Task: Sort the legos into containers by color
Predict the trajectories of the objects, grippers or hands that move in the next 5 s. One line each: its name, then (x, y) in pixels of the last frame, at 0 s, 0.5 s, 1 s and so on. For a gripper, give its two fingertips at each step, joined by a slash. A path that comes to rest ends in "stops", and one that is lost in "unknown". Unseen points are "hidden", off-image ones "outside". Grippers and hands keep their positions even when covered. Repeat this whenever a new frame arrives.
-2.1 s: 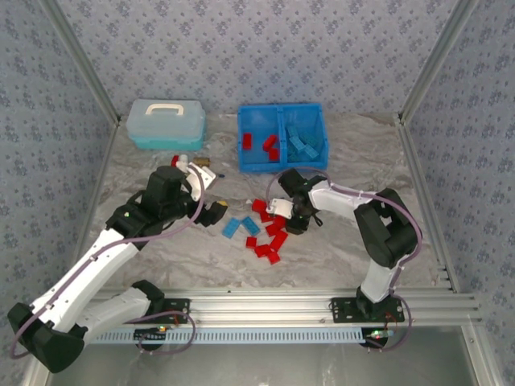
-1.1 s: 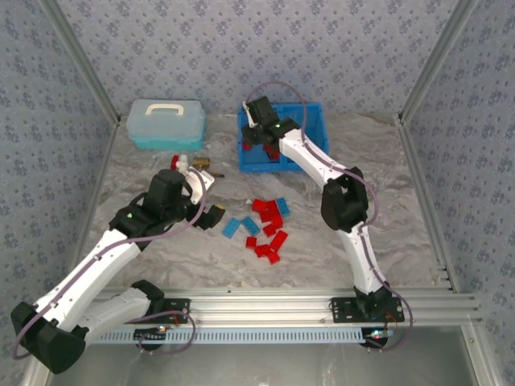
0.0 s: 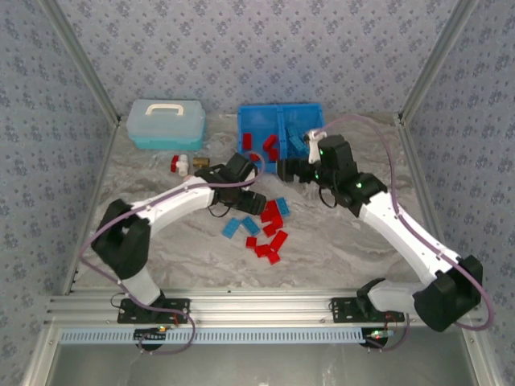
long red lego brick: (261, 207) hidden hidden hidden (263, 146) (257, 159) stops
robot's left gripper: (238, 200)/(259, 207) (249, 204)/(266, 209) (253, 205)/(263, 208) (258, 132)/(269, 135) (255, 132)/(268, 135) (250, 130)/(267, 136) (258, 204)/(272, 213) (273, 219)/(285, 229) (277, 217)/(286, 227) (278, 222)/(287, 231) (280, 224)/(286, 231)
robot's right gripper: (281, 163)/(309, 159) (292, 187)/(320, 184) (293, 187)/(320, 183) (293, 188)/(320, 184) (300, 197)/(328, 197) (300, 202)/(328, 202) (302, 195)/(330, 197) (303, 195)/(331, 197) (304, 197)/(332, 200) stops

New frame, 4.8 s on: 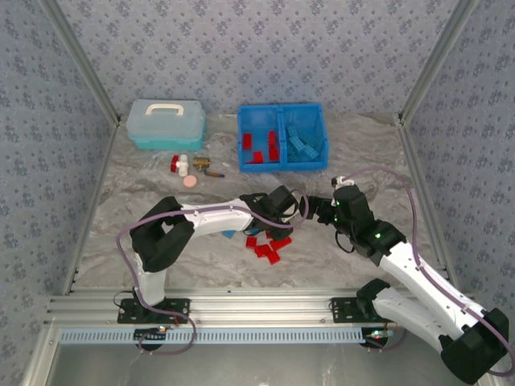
long red lego brick: hidden (274, 214) (274, 214) (274, 214) (274, 214) (274, 214) (275, 214) (277, 207) (275, 189) (269, 172) (263, 154)
robot's left gripper: (280, 224)/(286, 231) (278, 194)/(284, 200) (256, 107)/(263, 110) (255, 116)/(267, 120) (248, 139)/(262, 146) (263, 202)/(278, 213) (266, 213)/(278, 222) (270, 218)/(276, 224) (263, 159)/(270, 162) (266, 126)/(274, 128) (258, 129)/(271, 131)

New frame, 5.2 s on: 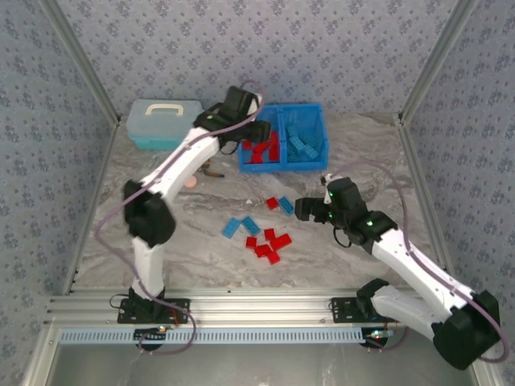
long blue lego brick: (286, 206) hidden hidden hidden hidden hidden (303, 138) stops
robot's left gripper: (249, 128)/(265, 131) (215, 171)/(238, 188) (214, 190)/(234, 212) (213, 191)/(233, 213) (211, 193)/(231, 215) (210, 193)/(231, 215) (230, 199)/(254, 210) (262, 195)/(281, 209) (270, 202)/(277, 208) (270, 193)/(276, 198) (260, 116)/(267, 119)
robot's right gripper: (299, 204)/(327, 204) (279, 213)/(302, 202) (284, 210)/(291, 207) (293, 178)/(301, 176) (294, 137)/(302, 136) (296, 124)/(312, 122) (292, 152)/(319, 147) (304, 185)/(333, 178) (307, 189)/(335, 182) (310, 188)/(339, 183) (313, 191)/(342, 186)

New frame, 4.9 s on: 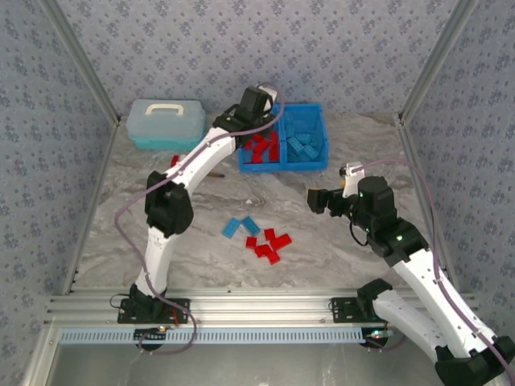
long red lego brick: (281, 242) (281, 242) (281, 242) (281, 242) hidden (283, 236) (273, 172) (267, 139) (269, 147) stops
robot's left gripper: (261, 118)/(269, 121) (258, 126)/(270, 131) (261, 148)/(275, 158) (271, 224)/(281, 236) (277, 233)/(287, 246) (279, 239)/(284, 246) (273, 160)/(280, 164) (266, 123)/(275, 125) (252, 124)/(270, 129) (211, 152)/(237, 167) (182, 203)/(209, 221)
robot's right gripper: (311, 189)/(340, 185) (319, 192)/(349, 188) (315, 187)/(344, 184) (334, 182)/(362, 190) (340, 186)/(367, 195) (340, 185)/(367, 196) (339, 185)/(364, 196) (338, 189)/(362, 201) (322, 197)/(346, 205) (253, 216)/(277, 205) (248, 229)/(260, 220)

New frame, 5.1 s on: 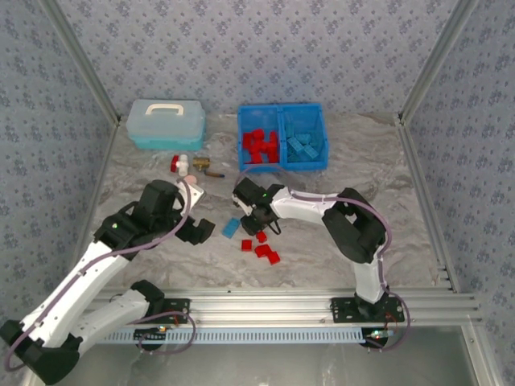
long blue lego brick: hidden (255, 191) hidden (301, 129) stops
robot's left gripper: (183, 206)/(209, 223) (187, 205)/(213, 222) (186, 205)/(213, 220) (186, 204)/(213, 217) (205, 227)/(232, 227) (239, 237)/(256, 237) (242, 242)/(255, 243) (239, 242)/(247, 242) (246, 137)/(255, 136) (258, 120)/(265, 120) (258, 119)/(272, 119)
robot's right gripper: (251, 228)/(257, 223) (256, 195)/(262, 192) (296, 126)/(303, 126) (295, 118)/(308, 117) (298, 131)/(320, 129) (305, 176)/(332, 173) (304, 176)/(332, 172) (304, 177)/(332, 173) (303, 171)/(333, 170) (307, 179)/(336, 180) (309, 181)/(338, 183)

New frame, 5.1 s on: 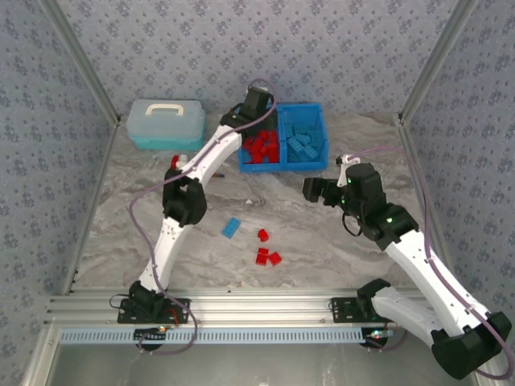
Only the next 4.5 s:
small red lego brick: (263, 235) (263, 235) (263, 235) hidden hidden hidden hidden (266, 129) stops
robot's left gripper: (258, 117)/(272, 117) (255, 176)/(271, 178) (249, 235)/(269, 230) (257, 238)/(263, 236) (259, 190)/(264, 189) (259, 126)/(265, 126) (254, 116)/(269, 116) (254, 170)/(271, 172) (251, 250)/(268, 255) (255, 260)/(264, 263)
robot's right gripper: (308, 181)/(337, 183) (308, 175)/(337, 177) (307, 175)/(335, 178) (312, 175)/(340, 179) (313, 175)/(341, 179) (319, 179)/(347, 184) (321, 182)/(349, 188) (317, 180)/(345, 186) stops

